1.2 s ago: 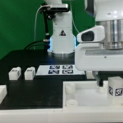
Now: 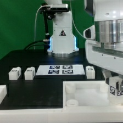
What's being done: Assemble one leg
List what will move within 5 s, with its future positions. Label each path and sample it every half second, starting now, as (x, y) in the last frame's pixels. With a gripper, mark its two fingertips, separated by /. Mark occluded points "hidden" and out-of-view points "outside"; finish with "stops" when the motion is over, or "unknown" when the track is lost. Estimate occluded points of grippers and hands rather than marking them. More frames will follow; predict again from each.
white table leg with marker tags: (116, 91) (116, 91) (116, 91) (116, 91) (115, 91) (115, 91) (116, 91) (116, 91) (116, 91) (116, 91) (113, 91)
gripper: (112, 85)/(119, 89) (113, 84)/(118, 90) (107, 85)/outside (104, 86)/outside (106, 86)/(122, 86) (110, 86)/(121, 87) (113, 84)/(117, 89) (113, 85)/(114, 89) (109, 82)/outside (104, 85)/outside (106, 86)/outside

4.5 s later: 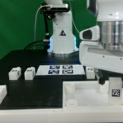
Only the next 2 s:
white table leg with marker tags: (116, 91) (113, 91) (111, 91) (107, 91) (108, 91)
white square tabletop with corner sockets: (92, 96) (90, 95) (89, 94) (86, 93) (87, 95)
gripper: (104, 85)/outside (106, 86)/outside (106, 86)/(118, 89) (102, 85)/(113, 89) (98, 80)/(118, 85)

